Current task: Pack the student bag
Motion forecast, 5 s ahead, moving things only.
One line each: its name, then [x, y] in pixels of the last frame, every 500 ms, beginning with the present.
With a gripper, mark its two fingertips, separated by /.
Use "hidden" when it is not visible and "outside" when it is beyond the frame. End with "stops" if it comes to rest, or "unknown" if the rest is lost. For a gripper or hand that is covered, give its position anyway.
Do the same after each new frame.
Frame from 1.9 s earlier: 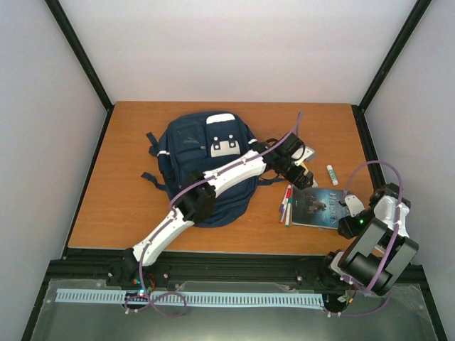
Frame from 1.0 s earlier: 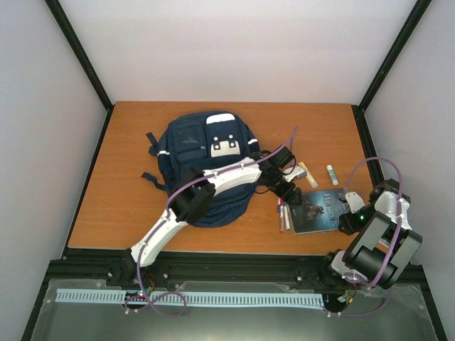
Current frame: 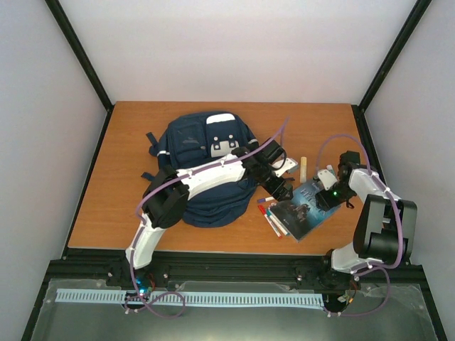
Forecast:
red-capped marker: [269, 221] [269, 221] [274, 228] [275, 232] stops
green-capped marker: [277, 222] [277, 222] [277, 224] [279, 229] stops
robot's left gripper: [278, 187]/[292, 199] [281, 191]/[295, 201] [277, 199]/[290, 208] [283, 198]/[296, 207] [287, 195]/[300, 204] [274, 204]/[290, 210] [278, 204]/[295, 205] [281, 205]/[299, 204] [285, 202]/[302, 197] [285, 201]/[297, 196] [286, 201]/[296, 196]
robot's right gripper: [317, 207]/[329, 201] [325, 206]/[341, 203] [322, 218]/[335, 217] [321, 210]/[332, 210] [318, 200]/[328, 200] [313, 192]/[323, 191] [315, 199]/[323, 198] stops

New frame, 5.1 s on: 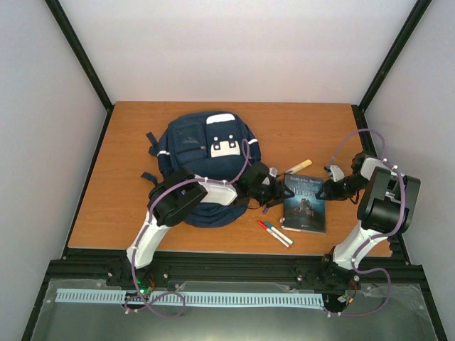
Wuthering Heights book: [304, 203] [307, 203] [308, 203] [310, 201] [308, 189] [281, 172] [272, 163] [262, 154] [262, 150] [264, 149] [279, 146]
robot's left gripper: [287, 201]/[295, 196] [289, 201]/[298, 196] [295, 203]/[302, 198] [299, 202]/[302, 199] [300, 184]/[303, 182] [265, 167]/[268, 166] [245, 156]/[247, 155] [245, 151]/[246, 150] [250, 147]/[251, 145] [251, 147]/[252, 146] [242, 150]/[251, 146]
robot's right gripper: [316, 198]/[322, 198] [315, 198]/[323, 198] [314, 199]/[322, 198] [315, 199]/[324, 199] [321, 186]/[335, 182] [316, 176]/[332, 171] [290, 161]/[296, 156] [280, 162]/[278, 160] [276, 166]/[274, 166] [275, 163]/[274, 164] [282, 163]/[282, 164]

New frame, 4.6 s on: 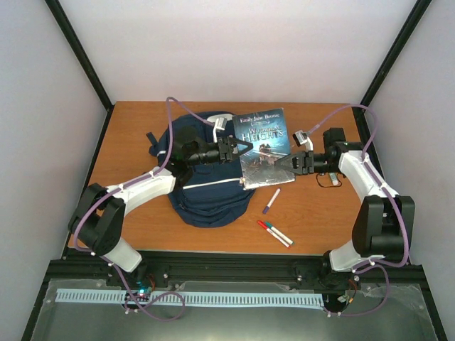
Wuthering Heights book: [264, 148] [284, 146] [302, 146] [306, 148] [307, 148] [307, 148] [307, 149] [302, 152] [287, 166] [271, 188] [254, 200]
robot's left gripper: [250, 146]/[252, 145] [235, 151]/[247, 147] [203, 168]/[216, 173] [224, 198]/[229, 207] [221, 198]/[227, 209] [223, 201]/[227, 208] [222, 200]/[225, 205] [222, 186]/[222, 187] [216, 170]/[216, 171] [212, 158]/[212, 159] [211, 156]/[212, 157]
robot's right gripper: [275, 163]/[274, 164] [292, 161]/[292, 162] [312, 163]/[313, 163] [312, 165]/[313, 165] [313, 165]/[314, 164] [313, 165]/[314, 164] [313, 165]/[314, 165] [312, 166]/[313, 167] [296, 172]/[297, 174] [279, 198]/[281, 201] [263, 208]/[265, 211]

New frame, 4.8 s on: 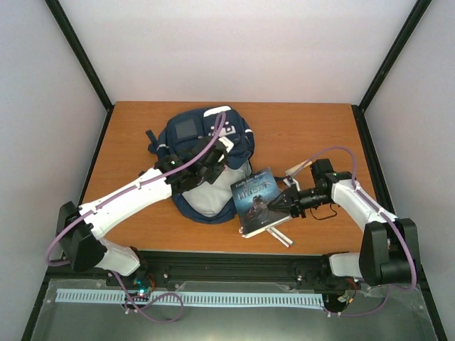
Wuthering Heights book: [260, 202] [242, 196] [224, 190] [220, 182] [218, 181] [217, 181] [216, 183] [216, 184] [217, 184] [216, 177] [214, 167]
robot's right gripper: [268, 207]/[270, 210] [251, 203]/[252, 206] [234, 191]/[236, 193] [227, 182]/[229, 184] [223, 185]/[228, 188] [225, 185]/[235, 186] [235, 194]/[242, 187] [235, 212]/[235, 203] [224, 212]/[223, 200] [224, 209]/[221, 196] [214, 193]/[212, 185]

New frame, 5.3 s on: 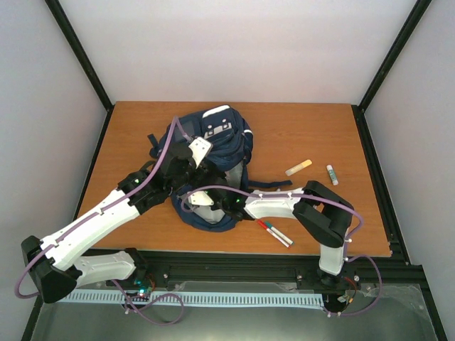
robot's left gripper: [203, 158]/[204, 159] [203, 159]/[204, 159] [203, 159]/[204, 160] [201, 158]/[202, 158] [202, 157]/[203, 158] [210, 163]/[211, 163] [225, 171]/[227, 173] [227, 182]/[238, 189] [200, 180]/[218, 187] [173, 194]/[189, 194] [176, 199]/[188, 200]
robot's right gripper: [209, 190]/[208, 181] [204, 194]/[202, 183] [196, 194]/[194, 185] [190, 181]/[189, 174] [199, 188]/[199, 177] [219, 217]/[219, 204] [248, 226]/[249, 211] [262, 202]/[268, 188] [255, 192]/[261, 177] [234, 185]/[238, 171] [229, 192]/[233, 180]

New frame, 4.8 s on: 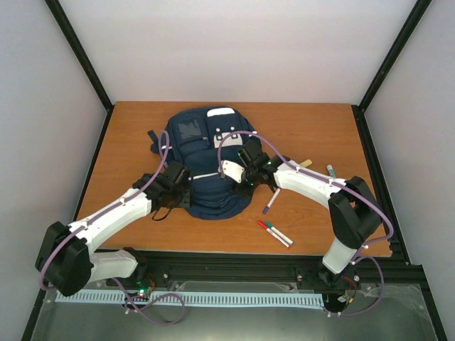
robot's left gripper: [175, 197]/[189, 198] [177, 202]/[187, 203] [179, 196]/[188, 196] [181, 199]/[188, 199] [181, 202]/[188, 203] [183, 206]/[187, 207] [185, 207]/[188, 207] [203, 212]/[205, 212] [219, 209]/[221, 209] [210, 199]/[226, 202] [194, 178]/[218, 183]
robot's right gripper: [231, 192]/[234, 180] [229, 194]/[233, 181] [230, 195]/[233, 182] [230, 195]/[233, 183] [230, 195]/[233, 183] [230, 195]/[234, 183] [231, 196]/[235, 184] [233, 194]/[237, 183] [236, 190]/[241, 179] [248, 171]/[257, 159] [262, 186]/[273, 176]

